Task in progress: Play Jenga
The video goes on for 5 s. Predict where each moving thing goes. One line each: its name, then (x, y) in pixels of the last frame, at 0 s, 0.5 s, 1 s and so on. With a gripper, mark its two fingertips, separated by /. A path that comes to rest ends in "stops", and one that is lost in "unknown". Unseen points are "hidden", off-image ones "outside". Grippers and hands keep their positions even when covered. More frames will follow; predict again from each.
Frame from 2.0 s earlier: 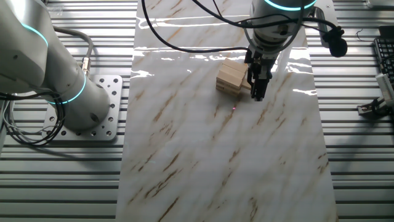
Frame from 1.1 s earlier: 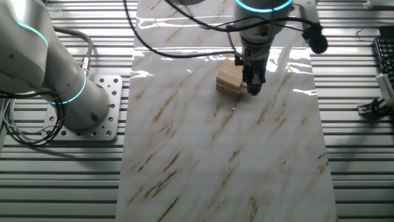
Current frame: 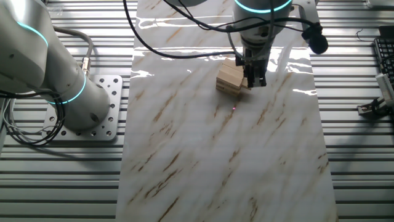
gripper: (251, 82)/(251, 82) (251, 82)/(251, 82) (251, 83)/(251, 83) (251, 83)/(251, 83) (251, 83)/(251, 83) (252, 86)/(252, 86) (252, 87)/(252, 87) (253, 89)/(253, 89) stops

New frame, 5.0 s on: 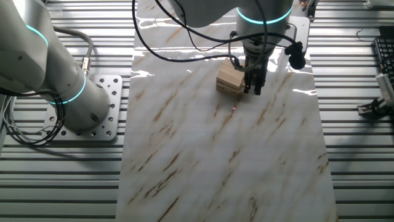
gripper: (253, 92)/(253, 92) (252, 89)/(252, 89) (251, 86)/(251, 86) (251, 83)/(251, 83) stops

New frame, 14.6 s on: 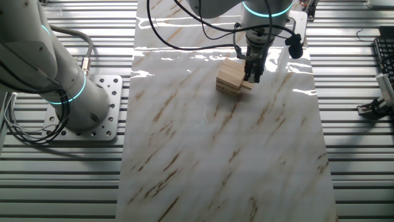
gripper: (251, 81)/(251, 81) (251, 81)/(251, 81) (252, 79)/(251, 84) (252, 79)/(251, 84) (253, 80)/(251, 86) (252, 81)/(251, 86) (253, 81)/(252, 86) (253, 81)/(252, 86) (254, 79)/(252, 87) stops

